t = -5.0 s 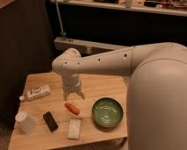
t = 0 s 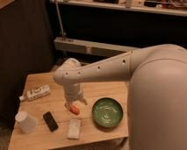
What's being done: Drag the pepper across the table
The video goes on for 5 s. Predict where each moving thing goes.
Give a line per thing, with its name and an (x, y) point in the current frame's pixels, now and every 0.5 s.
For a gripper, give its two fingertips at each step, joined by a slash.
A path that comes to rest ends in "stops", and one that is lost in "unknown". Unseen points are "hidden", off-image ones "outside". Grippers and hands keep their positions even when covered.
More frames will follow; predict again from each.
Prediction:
robot's right gripper: (68, 107)/(85, 102) (68, 108)/(85, 103) (67, 110)/(85, 104) (67, 112)/(85, 106) (67, 113)/(84, 107) (66, 112)/(81, 103) (65, 110)/(79, 102) (65, 110)/(78, 101) (63, 110)/(76, 101) (67, 108)/(73, 104) (70, 107)/(74, 105)

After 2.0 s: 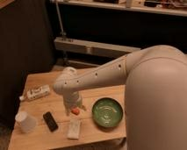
robot's right gripper: (67, 113)/(84, 107) (66, 112)/(81, 103) (65, 110)/(79, 102) (65, 110)/(78, 101) (63, 110)/(76, 101) (67, 108)/(73, 104) (70, 107)/(74, 105) (64, 108)/(76, 100) (62, 110)/(77, 100) (62, 113)/(76, 102) (61, 114)/(75, 103)

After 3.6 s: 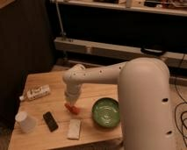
red pepper: (72, 109) (72, 109) (73, 110) (73, 110) (73, 111) (74, 111) (74, 112) (74, 112) (75, 113) (75, 113) (74, 111)
robot's right gripper: (63, 108)/(76, 99) (62, 112)/(77, 102) (61, 113)/(76, 102) (60, 115)/(74, 103) (65, 113)/(72, 107) (69, 111)/(71, 110) (70, 112)/(72, 110) (71, 112)/(73, 111) (71, 113)/(73, 111) (72, 111)/(74, 109) (72, 108)/(73, 107)

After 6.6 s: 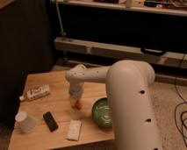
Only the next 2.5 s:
red pepper: (76, 104) (77, 103) (78, 101) (79, 99) (81, 96) (84, 94)
robot's right gripper: (74, 102)/(75, 101) (75, 101)/(77, 99) (76, 100)/(78, 98) (76, 98)/(78, 96) (78, 95)/(80, 93) (82, 93)/(83, 91)

